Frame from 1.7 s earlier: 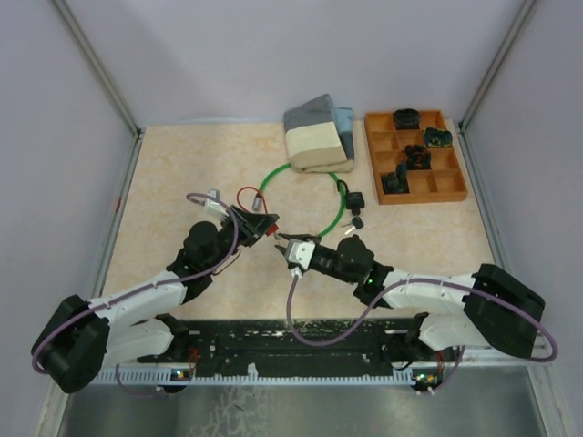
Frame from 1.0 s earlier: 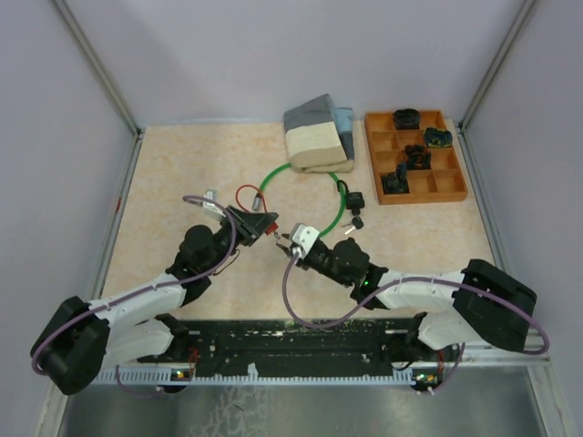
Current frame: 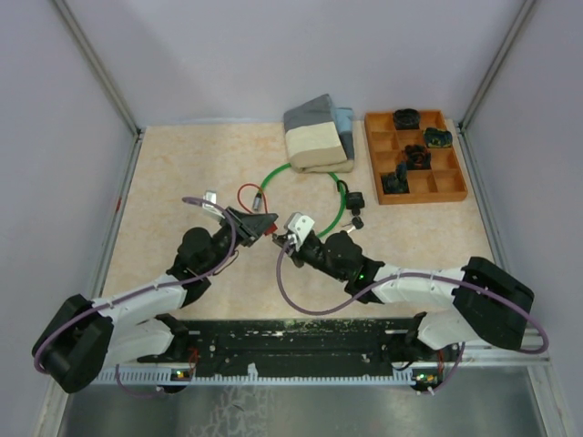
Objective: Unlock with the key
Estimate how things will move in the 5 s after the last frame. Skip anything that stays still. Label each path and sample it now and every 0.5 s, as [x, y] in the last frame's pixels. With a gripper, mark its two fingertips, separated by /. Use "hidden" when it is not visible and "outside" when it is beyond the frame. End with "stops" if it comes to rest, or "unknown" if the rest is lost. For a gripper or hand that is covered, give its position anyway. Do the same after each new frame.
red cable padlock: [261, 211] [257, 212] [253, 214] [254, 214] [258, 213] [261, 213] [262, 214] [268, 212] [273, 218] [264, 213] [257, 208]
small silver key: [276, 237] [276, 233] [277, 228] [278, 230] [280, 233] [281, 236] [281, 237] [284, 238] [290, 244] [281, 238] [275, 234]
robot's left gripper: [275, 217]/[277, 215] [272, 214]/[274, 213] [270, 214]/[271, 212] [277, 212]/[278, 211] [282, 218]/[282, 218] [281, 219]/[282, 220] [282, 221]/[283, 222] [286, 220]/[288, 222] [290, 224]/[292, 225] [285, 221]/[287, 222] [274, 212]/[276, 212]
robot's right gripper: [274, 237]/[274, 237] [273, 231]/[274, 231] [274, 224]/[274, 224] [278, 235]/[281, 229] [283, 239]/[288, 231] [284, 243]/[287, 236] [280, 241]/[281, 237] [280, 239]/[280, 238] [283, 235]/[283, 234] [283, 224]/[285, 221] [287, 231]/[291, 224]

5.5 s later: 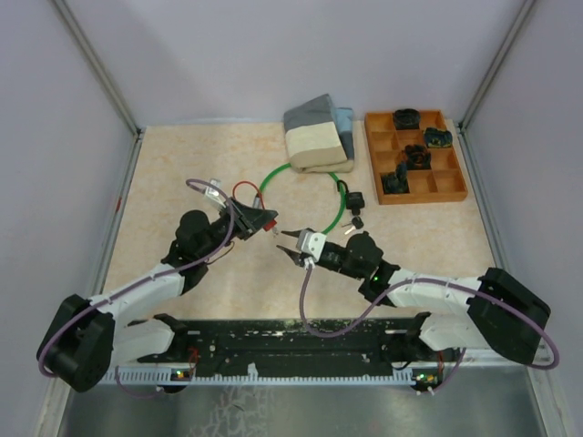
robot's right gripper: [277, 244]/[281, 232] [275, 238]/[279, 228] [275, 234]/[277, 228] [274, 227]/[276, 224] [272, 227]/[273, 225] [272, 228]/[272, 227] [274, 228]/[276, 224] [273, 224]/[275, 217] [269, 227]/[270, 221] [268, 227]/[268, 224] [268, 228]/[268, 226]

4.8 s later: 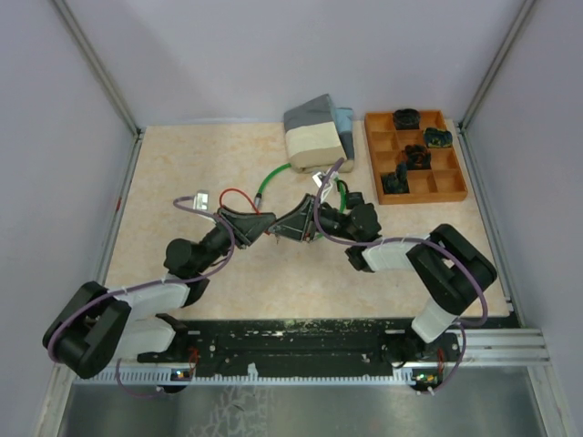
red cable padlock: [253, 214] [253, 216] [256, 212] [261, 207] [262, 211] [262, 211] [271, 205] [264, 209] stops
robot's left gripper: [274, 214]/[274, 215] [267, 208]/[270, 211] [260, 207]/[264, 209] [263, 212]/[264, 212] [262, 217]/[262, 217] [261, 214]/[261, 214] [268, 201]/[268, 201] [264, 212]/[264, 212] [255, 207]/[255, 207] [259, 206]/[259, 206] [260, 206]/[260, 206]
robot's right gripper: [267, 227]/[267, 225] [267, 230]/[267, 228] [274, 222]/[274, 220] [276, 222]/[276, 221] [278, 228]/[278, 226] [278, 229]/[278, 227] [274, 227]/[275, 224] [273, 239]/[275, 234] [273, 238]/[278, 222] [273, 229]/[277, 215] [272, 229]/[274, 219]

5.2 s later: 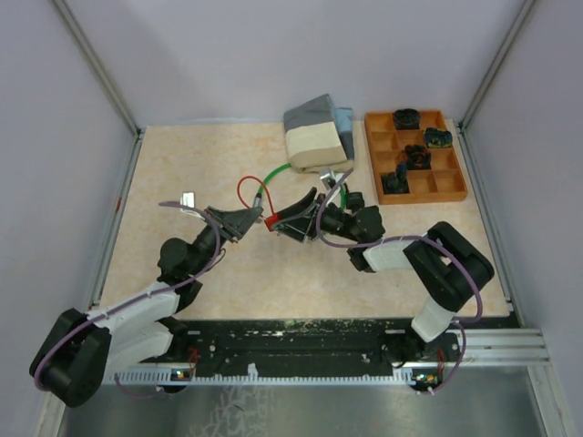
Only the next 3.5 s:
red cable padlock: [261, 206] [261, 205] [262, 204] [265, 208] [266, 222] [268, 231] [274, 234] [276, 232]
small silver key: [278, 233] [277, 232] [274, 230] [276, 237] [283, 254] [291, 261] [298, 264] [299, 262]
robot's left gripper: [261, 207]/[261, 207] [261, 207]/[261, 207] [266, 200]/[266, 200] [267, 209]/[267, 209] [251, 203]/[251, 203] [212, 227]/[232, 218] [188, 243]/[211, 225] [184, 225]/[209, 209]
robot's right gripper: [271, 224]/[272, 216] [269, 225]/[270, 221] [266, 222]/[266, 219] [267, 232]/[268, 229] [276, 249]/[277, 247] [283, 255]/[285, 253] [287, 258]/[291, 256] [305, 229]/[327, 218]

